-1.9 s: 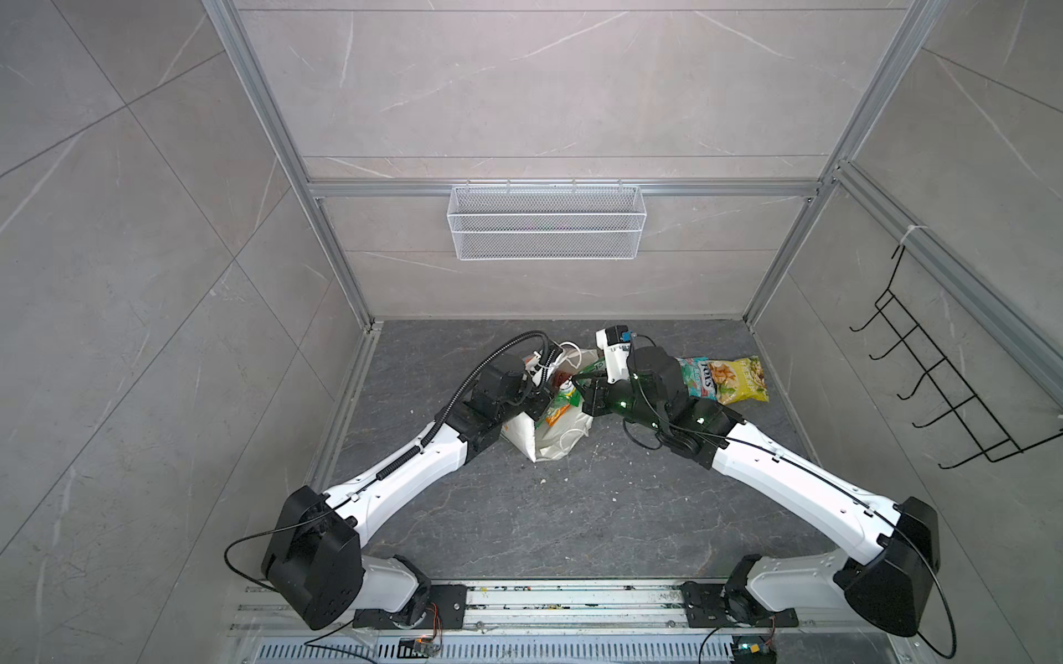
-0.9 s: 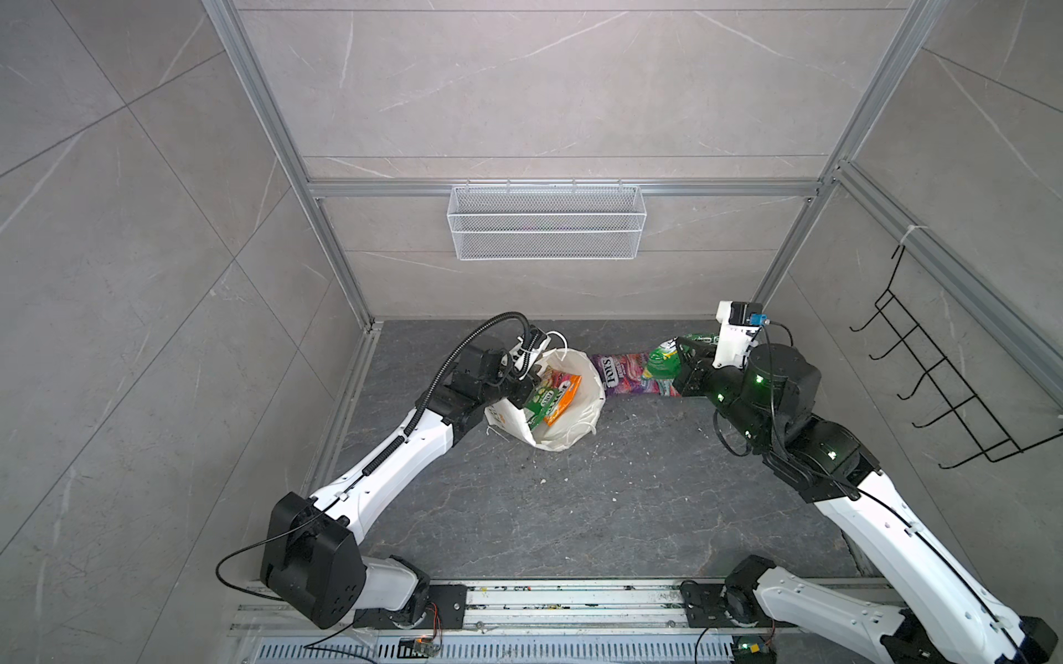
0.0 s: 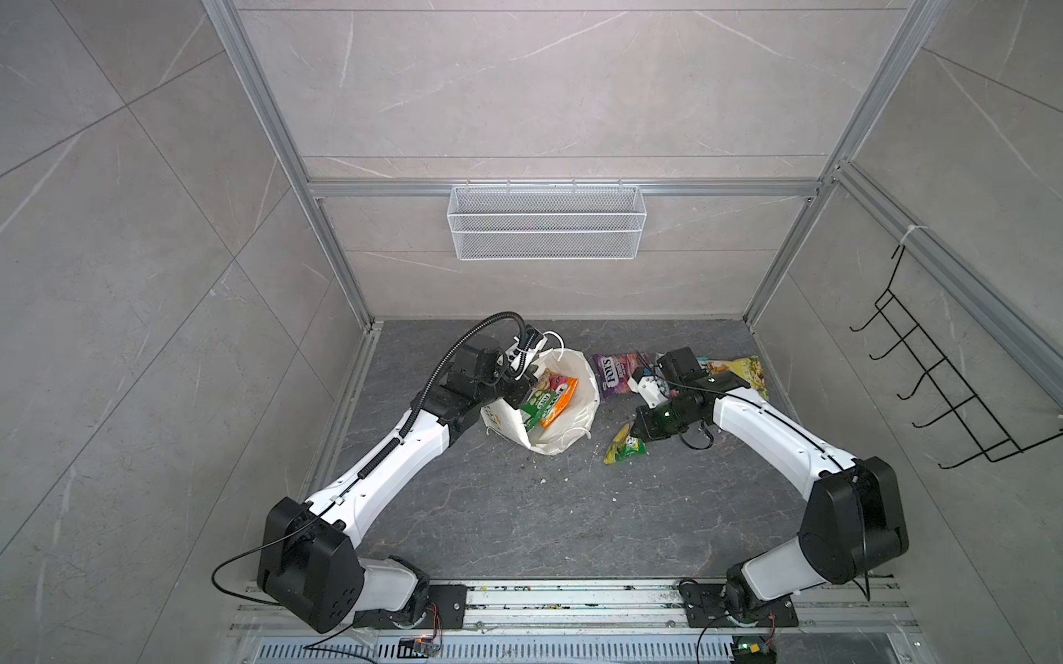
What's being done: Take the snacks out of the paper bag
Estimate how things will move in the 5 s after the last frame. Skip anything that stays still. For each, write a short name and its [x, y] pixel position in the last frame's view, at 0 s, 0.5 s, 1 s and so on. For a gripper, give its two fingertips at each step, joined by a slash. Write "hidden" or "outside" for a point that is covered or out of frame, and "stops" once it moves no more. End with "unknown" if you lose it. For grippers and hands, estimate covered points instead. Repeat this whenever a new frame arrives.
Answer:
green candy packet: [633, 438] [638, 445] [638, 445] [644, 444] [668, 442] [719, 443] [744, 440] stops
right gripper: [631, 435]/[636, 430] [668, 443]/[664, 423] [625, 440]/[623, 418] [614, 447]/[614, 430] [627, 449]/[627, 434] [673, 449]/[673, 434] [699, 448]/[699, 433] [700, 449]/[700, 434] [701, 450]/[701, 435] [693, 438]/[692, 422] [645, 408]/[644, 390]

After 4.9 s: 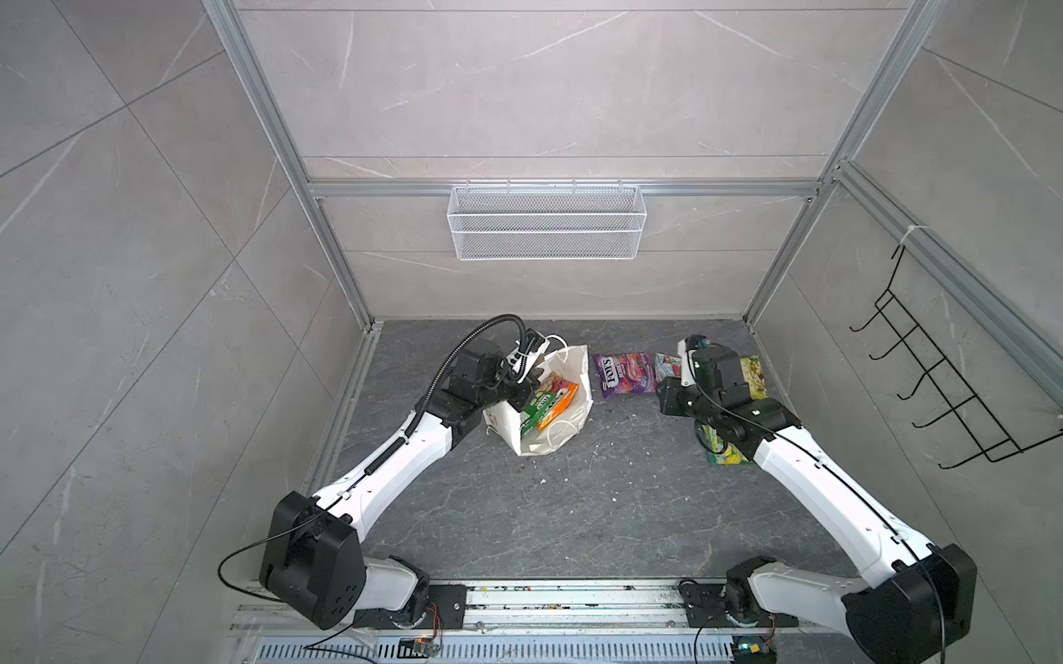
right gripper: [659, 408]/[658, 390] [588, 407]/[588, 390] [572, 417]/[573, 403] [567, 412]/[569, 397] [573, 394]/[576, 382] [564, 404]/[567, 391] [554, 417]/[557, 401] [546, 416]/[551, 400] [539, 409]/[546, 394] [534, 400]/[539, 392] [544, 397]/[548, 392]

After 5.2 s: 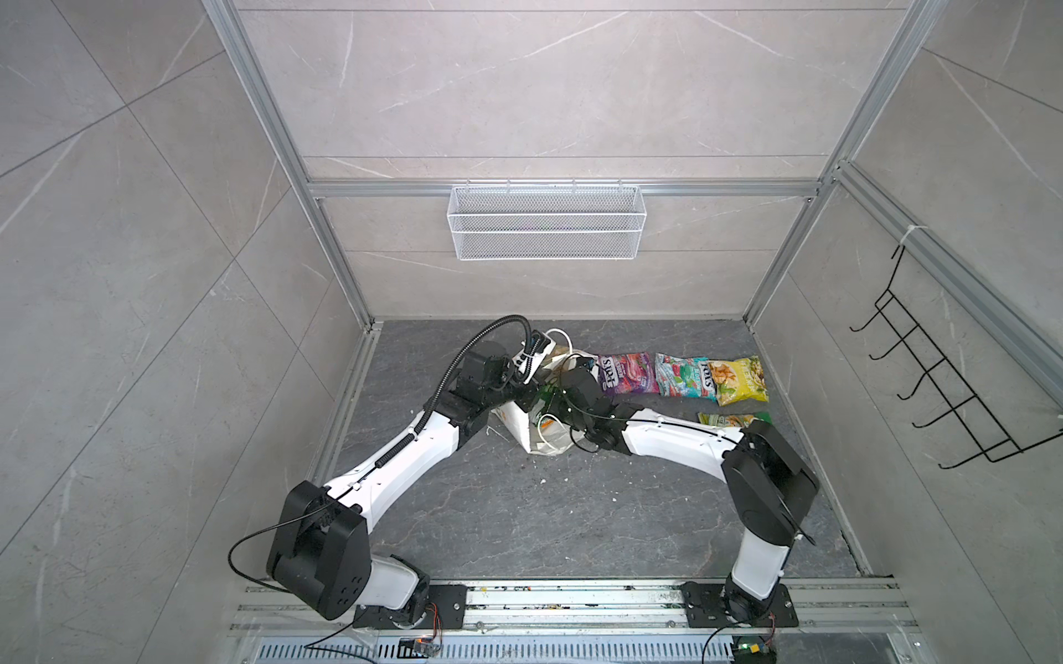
green candy packet: [546, 400] [560, 395] [570, 388] [600, 375] [654, 400] [660, 430] [668, 430] [690, 421] [681, 426] [669, 434] [675, 436]
right gripper: [548, 397]/[551, 392] [565, 395]/[568, 390] [570, 387]/[573, 382] [598, 372]/[601, 367] [653, 397]/[656, 392] [657, 424]/[664, 421] [655, 429]/[667, 424] [667, 424]/[682, 418] [645, 432]/[662, 427] [629, 438]/[642, 436] [639, 438]/[652, 437]

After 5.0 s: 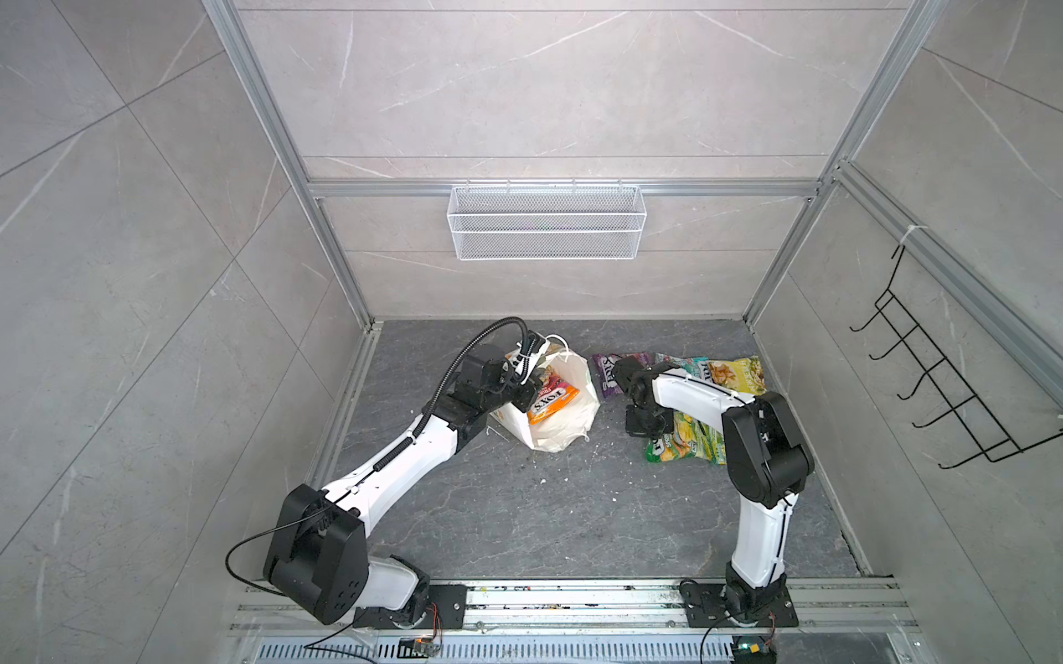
right gripper: [640, 438]/[653, 437] [647, 434]/[660, 433] [655, 431]/[669, 429] [650, 415]/[664, 409] [595, 393]/[597, 377] [561, 410]/[566, 395] [551, 418]/[556, 403] [547, 415]/[552, 399] [540, 410]/[546, 393] stops

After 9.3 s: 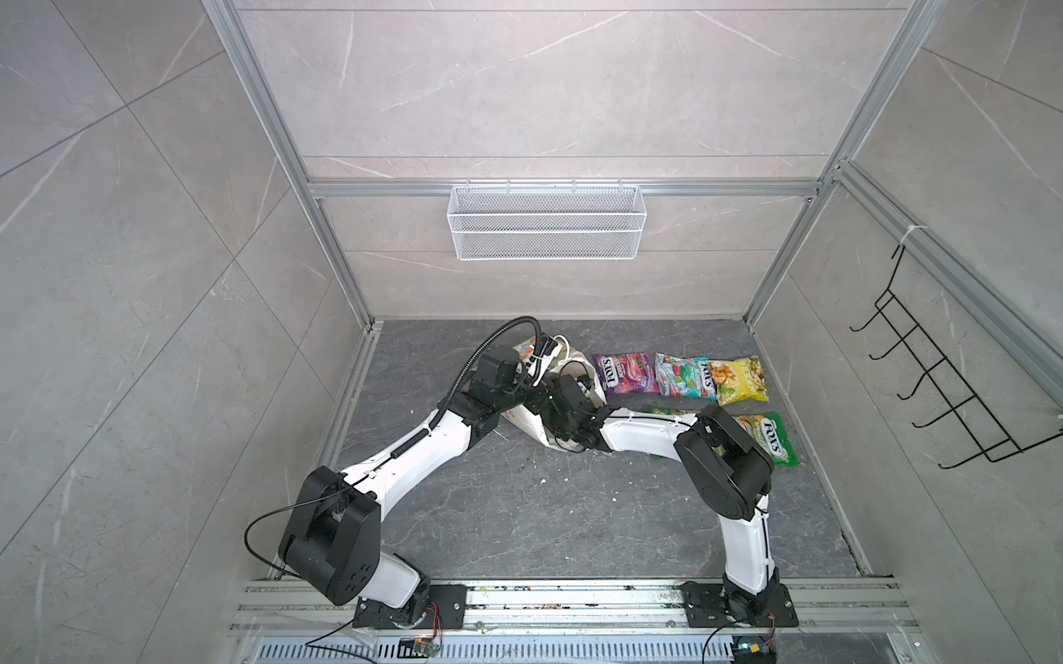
white paper bag: [551, 395] [551, 394] [551, 393] [551, 392] [545, 381] [528, 369] [513, 369] stops
orange candy packet: hidden hidden hidden [556, 397] [564, 384] [591, 323] [638, 320] [641, 352] [610, 397] [596, 418] [592, 422]
left gripper: [546, 383]/[551, 378] [548, 383]/[553, 378] [550, 382]/[555, 377] [551, 382]/[556, 377] [550, 366]/[555, 361] [531, 350]/[534, 344] [500, 351]/[498, 338] [489, 355]/[485, 337] [492, 356]/[491, 337] [504, 385]/[510, 363] [521, 432]/[538, 406]
right gripper: [533, 402]/[540, 390] [541, 402]/[547, 393] [550, 403]/[554, 396] [558, 403]/[561, 398] [556, 392]/[561, 388] [584, 332]/[589, 327] [628, 321]/[633, 316] [632, 348]/[636, 343] [605, 392]/[609, 387] [601, 417]/[602, 408] [612, 428]/[609, 413]

